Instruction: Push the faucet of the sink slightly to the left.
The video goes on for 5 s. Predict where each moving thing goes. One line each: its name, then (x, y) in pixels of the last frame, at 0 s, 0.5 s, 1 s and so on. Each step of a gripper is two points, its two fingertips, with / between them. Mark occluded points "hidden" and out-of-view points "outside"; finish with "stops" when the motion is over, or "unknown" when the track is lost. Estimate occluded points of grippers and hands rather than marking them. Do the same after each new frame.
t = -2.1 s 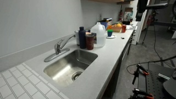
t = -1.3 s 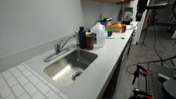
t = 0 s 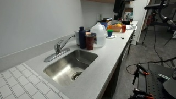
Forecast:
gripper: (119, 18)/(116, 20) (102, 17)/(97, 19) (88, 18)/(82, 20) (88, 18)/(82, 20) (86, 22)/(79, 24) (77, 25)/(70, 26) (70, 29)/(62, 31) (68, 33)/(61, 35) (69, 35)/(62, 38) (71, 37)/(64, 40) (71, 37)/(64, 40)

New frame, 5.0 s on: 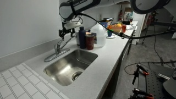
chrome faucet spout: (67, 42) (68, 42) (68, 42) (68, 43) (68, 44) (68, 44) (67, 45) stops
gripper: (71, 37)/(64, 40) (73, 38)/(65, 41) (73, 39)/(65, 41) (74, 40)/(66, 43) (74, 41)/(66, 45) (73, 43)/(66, 47) (71, 45)/(63, 49) (71, 45)/(63, 49) (72, 37)/(64, 40) (75, 26)/(67, 28) (74, 21)/(66, 22)

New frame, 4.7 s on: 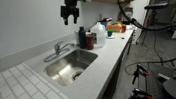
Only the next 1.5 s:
gripper: (75, 23)/(67, 25) (74, 21)/(66, 21) (76, 21)/(67, 21) (77, 22)/(68, 22)

